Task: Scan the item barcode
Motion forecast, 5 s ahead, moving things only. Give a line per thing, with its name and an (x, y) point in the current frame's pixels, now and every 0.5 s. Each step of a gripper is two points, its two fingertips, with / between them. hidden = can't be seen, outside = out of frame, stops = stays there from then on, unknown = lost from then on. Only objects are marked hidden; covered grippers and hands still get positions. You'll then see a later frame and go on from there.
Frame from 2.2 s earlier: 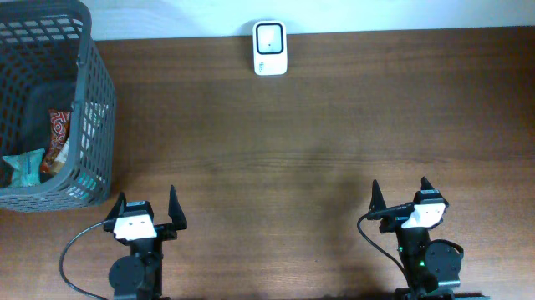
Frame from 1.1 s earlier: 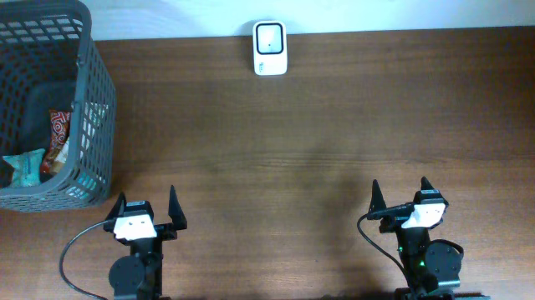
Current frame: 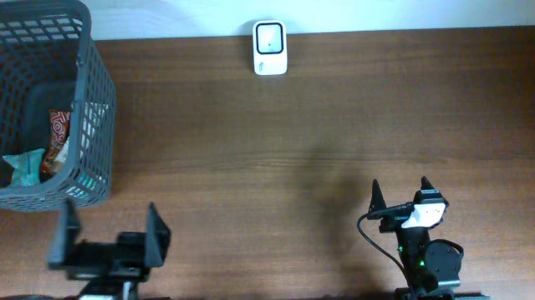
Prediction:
white tube with gold cap: (74, 140) (74, 140) (74, 140) (74, 140) (74, 140) (74, 140) (39, 99) (92, 68) (169, 42) (252, 85) (262, 110)
robot's left gripper: (75, 196)/(150, 200) outside outside outside/(25, 99) (31, 131)/(65, 129) (56, 146)/(82, 145) (59, 128)/(59, 128) outside outside (250, 90)/(250, 90) (272, 125)/(272, 125)

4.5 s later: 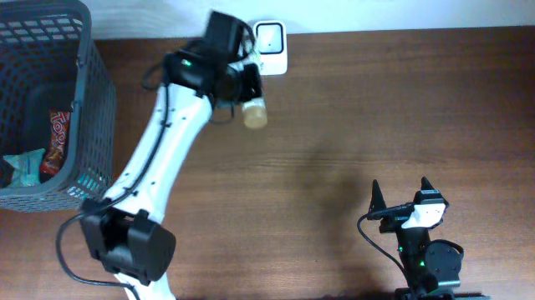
white tube with gold cap: (252, 85) (262, 110) (272, 136) stops
red candy bar: (57, 142) (57, 142) (57, 142) (57, 142) (57, 142) (57, 142) (57, 142) (57, 142) (53, 135) (16, 90) (161, 48)
robot's left gripper: (250, 90)/(250, 90) (272, 125)/(272, 125) (273, 123)/(282, 122) (145, 46)/(182, 34) outside (4, 121)/(41, 115) (32, 127)/(63, 125) (53, 133)/(79, 131) (63, 131)/(63, 131) outside (165, 6)/(165, 6)

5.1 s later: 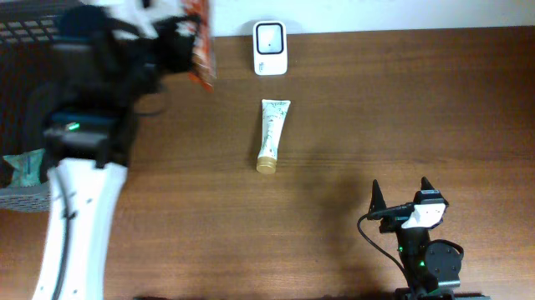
red candy bar: (199, 40) (305, 88) (317, 119) (317, 121) stops
robot's left gripper: (207, 23)/(207, 23) (312, 81)/(312, 81) (320, 107)/(320, 107) (315, 106)/(343, 103) outside outside outside/(10, 94) (11, 148)/(44, 133) (21, 171)/(63, 152) (17, 171)/(52, 161) (31, 175)/(48, 170)

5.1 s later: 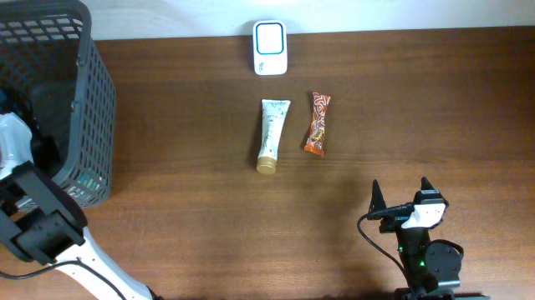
teal pouch: hidden (18, 98) (124, 18) (171, 60) (218, 102) (238, 126) stops
robot's left gripper: (39, 173)/(40, 172) (13, 92)/(13, 92) (124, 3)/(124, 3) (235, 83)/(235, 83) (240, 117)/(240, 117) (222, 74)/(255, 80) outside outside/(35, 86) (57, 172)/(88, 146) (76, 187)/(104, 157) (96, 173)/(96, 173)

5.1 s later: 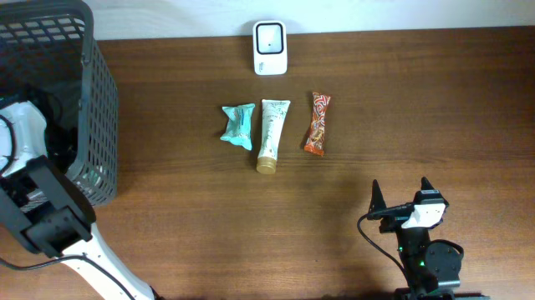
small teal and white tissue pack: (87, 174) (1, 65) (140, 4) (304, 52) (359, 140) (368, 149) stops
robot's left gripper: (93, 169)/(93, 169) outside outside (337, 55)/(337, 55) (357, 117)/(363, 135) (293, 42)/(317, 76) (181, 36)/(214, 42) (131, 30)/(167, 27) (124, 31)/(162, 26) (106, 51)/(150, 43) (97, 53)/(143, 45)

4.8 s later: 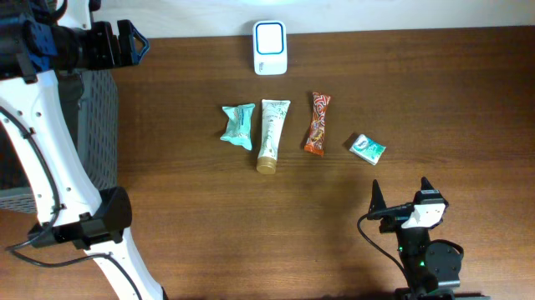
robot's left gripper: (103, 51)/(147, 44) (75, 59)/(124, 48) (53, 65)/(102, 51) stops
robot's right gripper: (378, 182)/(421, 179) (378, 182)/(421, 179) (378, 182)/(421, 179) (378, 182)/(421, 179) (378, 182)/(421, 179) (378, 182)/(421, 179) (366, 184)/(409, 175) (347, 226)/(386, 184) (345, 106)/(381, 92) (258, 136)/(288, 140) (261, 137)/(285, 137)

